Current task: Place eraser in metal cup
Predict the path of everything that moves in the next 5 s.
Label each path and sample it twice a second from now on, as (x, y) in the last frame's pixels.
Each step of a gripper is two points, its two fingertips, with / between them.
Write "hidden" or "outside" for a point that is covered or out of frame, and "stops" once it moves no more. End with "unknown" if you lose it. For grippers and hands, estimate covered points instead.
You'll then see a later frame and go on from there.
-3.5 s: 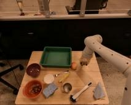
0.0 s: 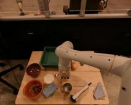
small eraser: (65, 78) (65, 80) (66, 81) (68, 84) (68, 88) (69, 90) (69, 90) (69, 92) (69, 92) (68, 92) (67, 91)
robot's right gripper: (65, 76)/(63, 76) (65, 77)/(63, 77) (65, 80)/(64, 80) (68, 81)/(67, 82) (69, 85)/(68, 86) (70, 88)/(68, 88) (69, 89)/(68, 89) (68, 90)/(67, 90) (69, 91)/(67, 91) (70, 91)/(68, 91) (70, 91)/(69, 91)

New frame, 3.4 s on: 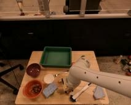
small eraser: (69, 91) (69, 93) (68, 92) (67, 91) (66, 91) (65, 90) (64, 90) (62, 89) (60, 88) stops
robot's right gripper: (69, 89)/(67, 90) (68, 91)/(67, 91) (69, 91)/(68, 91) (70, 91)/(69, 91) (70, 91)/(68, 91) (67, 90)/(64, 91) (64, 88)/(63, 88) (60, 87)/(59, 87) (59, 86)/(58, 87) (59, 86)/(58, 86) (59, 87)/(58, 87)

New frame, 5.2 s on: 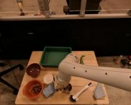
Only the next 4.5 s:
small eraser: (60, 89) (62, 91) (64, 92) (66, 93) (67, 93) (68, 93) (68, 93) (68, 94) (68, 95) (68, 95)
robot's right gripper: (60, 88)/(59, 88) (62, 89)/(61, 89) (64, 90)/(63, 90) (66, 91)/(65, 91) (67, 92)/(66, 92) (68, 92)/(67, 92) (68, 92)/(67, 92) (71, 92)/(63, 92) (75, 91)/(59, 92) (75, 91)/(59, 92)

